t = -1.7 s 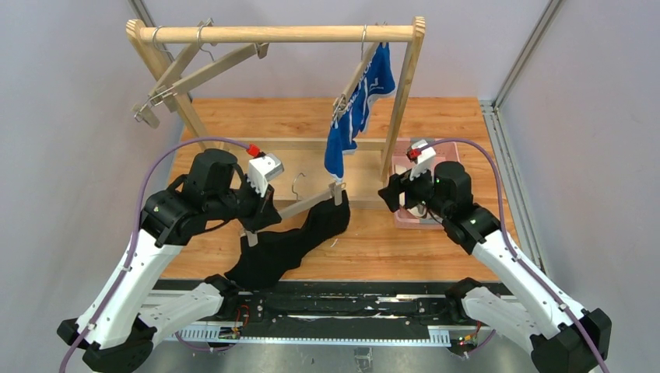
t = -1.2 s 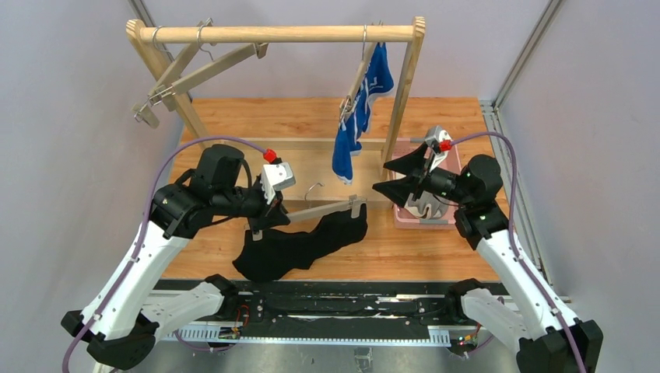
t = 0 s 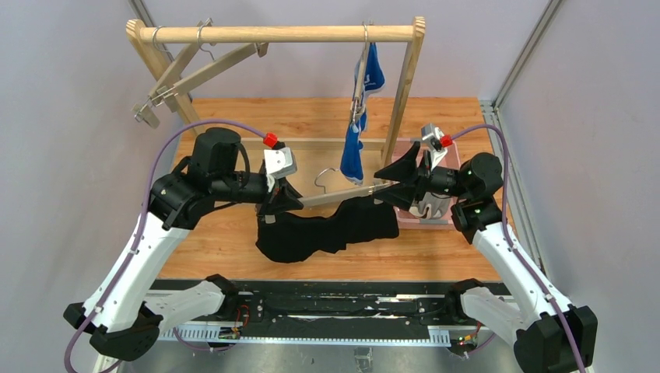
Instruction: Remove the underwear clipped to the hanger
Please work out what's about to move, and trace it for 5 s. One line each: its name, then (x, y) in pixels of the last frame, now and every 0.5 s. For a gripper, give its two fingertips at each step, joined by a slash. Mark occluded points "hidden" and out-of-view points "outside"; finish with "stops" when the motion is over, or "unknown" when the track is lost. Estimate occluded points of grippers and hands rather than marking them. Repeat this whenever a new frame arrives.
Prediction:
black underwear: (324, 229) (295, 234) (287, 231) (312, 226) (326, 227) (336, 229) (343, 232) (347, 234) (348, 233) (352, 231) (354, 230)
wooden clip hanger: (325, 198) (326, 196) (333, 186) (352, 172) (368, 164) (377, 162) (384, 163) (389, 163) (390, 159) (391, 154) (390, 149)
robot's left gripper: (304, 204)/(304, 205) (304, 203)/(304, 204) (309, 196)/(309, 196) (329, 179)/(329, 180) (344, 176)/(344, 176) (354, 177)/(354, 178) (362, 178)/(362, 179) (363, 178)/(363, 178) (364, 178)/(364, 178) (364, 169)/(364, 170) (364, 170)/(364, 171)
robot's right gripper: (373, 192)/(374, 174) (374, 186)/(374, 182) (375, 190)/(380, 172) (378, 183)/(385, 166) (376, 167)/(380, 149) (380, 169)/(383, 147) (385, 155)/(386, 139) (387, 155)/(389, 139) (386, 157)/(390, 139) (383, 164)/(387, 139) (380, 155)/(384, 132)

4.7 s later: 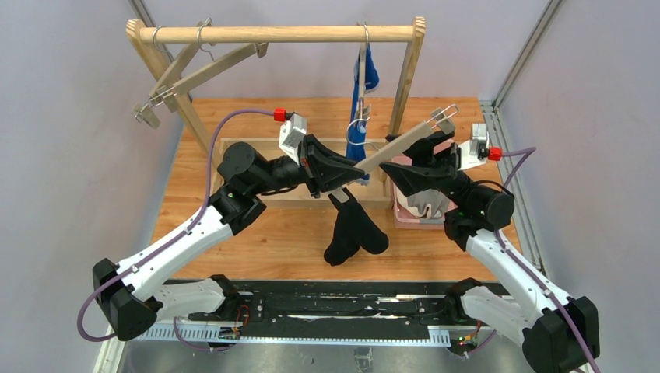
black underwear: (354, 231) (355, 229) (356, 230) (357, 231) (359, 231) (360, 233) (362, 238) (362, 248) (361, 255) stops
wooden clip hanger: (391, 151) (389, 147) (391, 149) (394, 153) (396, 156) (399, 159) (402, 163) (403, 163) (403, 163) (403, 159) (401, 157)
robot's left gripper: (364, 170)/(364, 170) (364, 168)/(364, 168) (365, 169)/(366, 169) (368, 170)/(369, 171) (365, 169)/(366, 182) (356, 175)/(359, 194) (354, 172)/(358, 194) (359, 193)/(359, 194) (362, 179)/(362, 191) (369, 184)/(369, 185) (372, 183)/(372, 184)
robot's right gripper: (382, 161)/(387, 135) (381, 148)/(382, 138) (380, 155)/(382, 132) (379, 147)/(379, 144) (380, 150)/(380, 146) (380, 154)/(380, 150) (386, 162)/(385, 158) (386, 161)/(386, 157) (386, 161)/(386, 157) (383, 158)/(383, 154) (382, 155)/(382, 151)

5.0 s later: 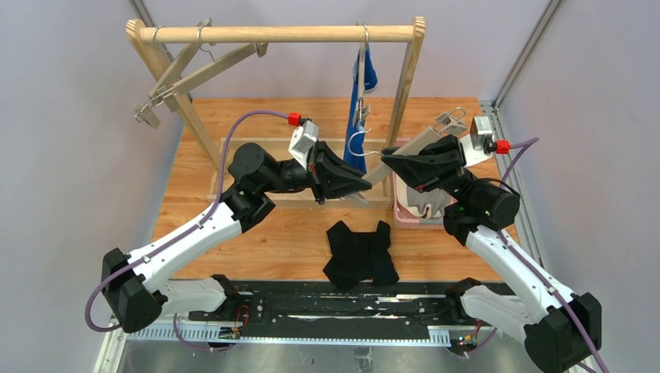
black underwear: (361, 256) (361, 256) (361, 256) (361, 256) (361, 258) (360, 263) (362, 263) (389, 241) (416, 218) (431, 199) (425, 187)
wooden clip hanger: (401, 157) (396, 154) (365, 157) (289, 159) (274, 145) (282, 115) (287, 90) (281, 77) (275, 64) (267, 56) (262, 54)
robot's left gripper: (372, 183)/(372, 184) (369, 183)/(369, 183) (339, 187)/(339, 187) (267, 192)/(267, 192) (260, 173)/(260, 173) (267, 141)/(267, 141) (275, 114)/(275, 114) (273, 109)/(273, 109) (261, 94)/(262, 94) (254, 81)/(255, 81) (249, 81)/(250, 81)
robot's right gripper: (382, 155)/(382, 151) (374, 172)/(375, 142) (364, 195)/(368, 164) (359, 243)/(368, 218) (347, 279)/(355, 253) (346, 279)/(355, 256) (348, 271)/(349, 270) (353, 244)/(354, 242) (414, 185)/(416, 184) (439, 161)/(441, 161) (428, 157)/(430, 157)

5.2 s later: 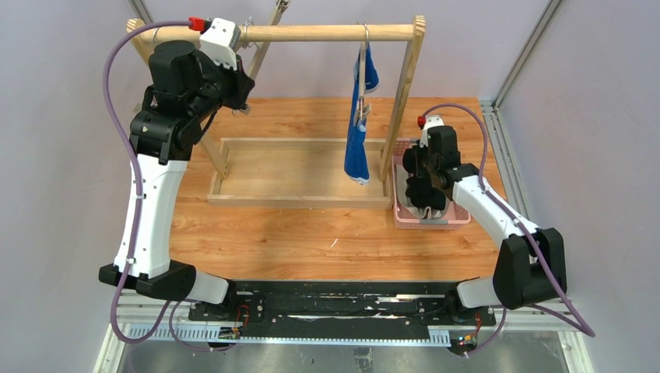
blue underwear with white trim: (359, 115) (359, 115) (359, 115) (359, 115) (359, 115) (359, 115) (358, 104) (356, 85) (380, 90) (369, 90) (378, 91)
wooden clip hanger: (260, 54) (260, 59) (252, 69) stops
wooden clip hanger: (362, 70) (362, 70) (362, 70) (362, 70) (362, 70) (362, 70) (362, 64) (361, 55) (373, 58) stops
robot's left gripper: (251, 81)/(251, 81) (245, 85)/(250, 87) (227, 84)/(238, 87) (237, 65)/(246, 69) (327, 70)/(340, 78) (349, 69)/(364, 82) (356, 73)/(372, 85) (354, 75)/(366, 83) (353, 78)/(358, 81) stops
robot's right gripper: (421, 164)/(423, 163) (407, 174)/(426, 171) (409, 166)/(430, 162) (419, 157)/(443, 153) (418, 167)/(442, 163) (411, 173)/(436, 168) (408, 176)/(432, 170) (405, 179)/(429, 172) (400, 181)/(424, 173) (400, 182)/(423, 174) (400, 186)/(423, 178)

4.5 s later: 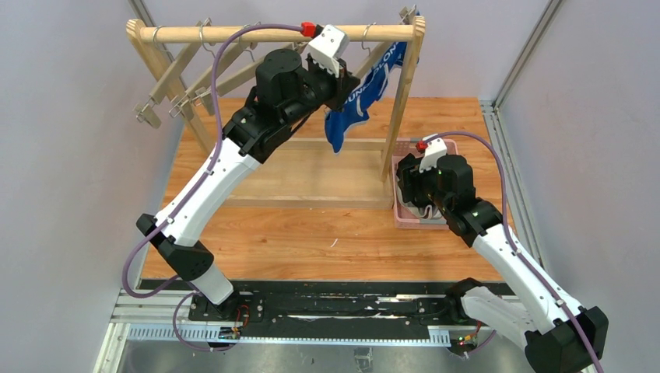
blue underwear with white trim: (368, 90) (378, 91) (357, 83) (342, 106) (326, 137) (307, 190) (315, 213) (323, 223) (325, 222) (327, 222) (312, 236)
wooden clip hanger: (373, 57) (372, 56) (354, 54) (338, 76) (323, 108) (309, 164) (317, 190) (325, 201) (328, 200) (332, 199) (335, 199)
robot's left gripper: (358, 78)/(358, 79) (357, 75)/(357, 76) (339, 74)/(339, 75) (321, 90)/(322, 90) (308, 131)/(308, 131) (292, 179)/(293, 179) (300, 210)/(300, 211) (306, 213)/(306, 214) stops
robot's right gripper: (400, 182)/(423, 174) (400, 186)/(423, 178) (398, 186)/(421, 178) (394, 185)/(417, 177) (394, 184)/(417, 176) (395, 182)/(418, 173) (380, 182)/(394, 164) (370, 188)/(374, 166) (369, 189)/(370, 168) (370, 189)/(370, 171) (370, 184)/(370, 179)

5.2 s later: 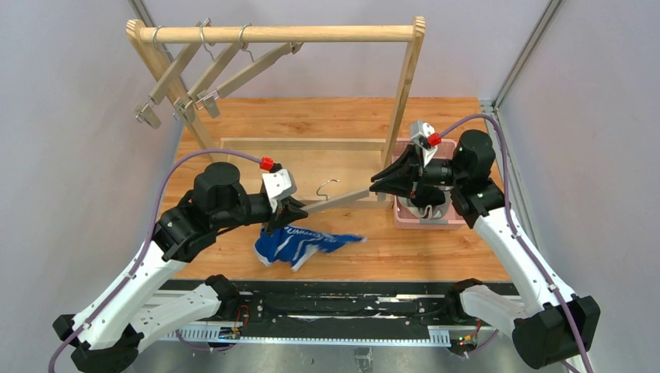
blue underwear with white trim: (301, 246) (293, 250) (306, 247) (319, 244) (329, 239) (334, 236) (336, 237) (337, 234) (337, 234) stops
wooden clip hanger: (335, 200) (336, 191) (345, 177) (356, 165) (365, 157) (372, 155) (376, 155) stops
robot's left gripper: (308, 211)/(308, 212) (311, 204)/(311, 204) (318, 191)/(318, 192) (334, 184)/(334, 184) (344, 177)/(344, 177) (350, 175)/(350, 176) (353, 176)/(353, 177) (356, 176)/(356, 177) (356, 176)/(356, 176) (337, 169)/(344, 190) (323, 173)/(336, 198)
robot's right gripper: (371, 184)/(371, 180) (378, 178)/(388, 155) (388, 170)/(399, 153) (383, 164)/(391, 148) (384, 155)/(387, 138) (386, 149)/(385, 134) (385, 146)/(384, 134) (382, 141)/(381, 138) stops

